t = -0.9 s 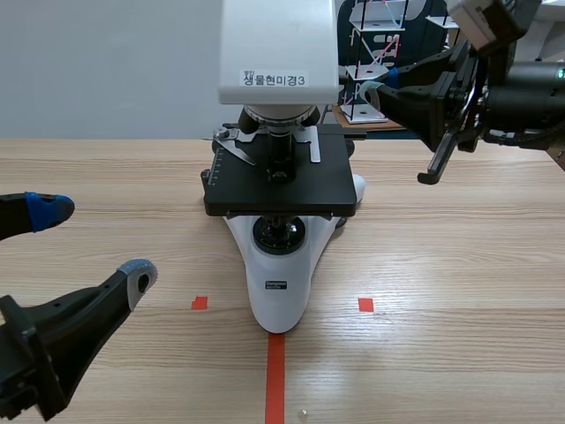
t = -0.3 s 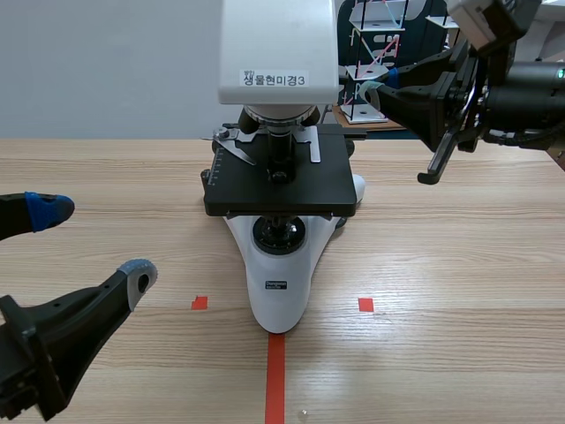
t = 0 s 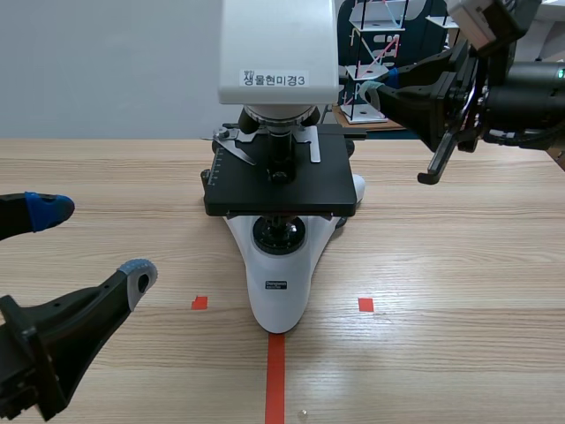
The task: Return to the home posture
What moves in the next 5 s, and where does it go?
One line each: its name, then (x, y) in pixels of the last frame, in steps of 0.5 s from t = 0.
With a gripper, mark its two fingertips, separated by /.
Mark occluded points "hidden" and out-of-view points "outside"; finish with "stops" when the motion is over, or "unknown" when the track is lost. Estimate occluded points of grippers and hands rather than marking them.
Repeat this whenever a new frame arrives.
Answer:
robot's right gripper: (359, 81)/(359, 80) (359, 81)/(359, 80) (359, 81)/(359, 80) (359, 81)/(359, 80) (359, 81)/(359, 80) (423, 129)/(478, 80) (499, 262)/outside (494, 258)/outside (492, 261)/outside (493, 251)/outside (493, 251)/outside

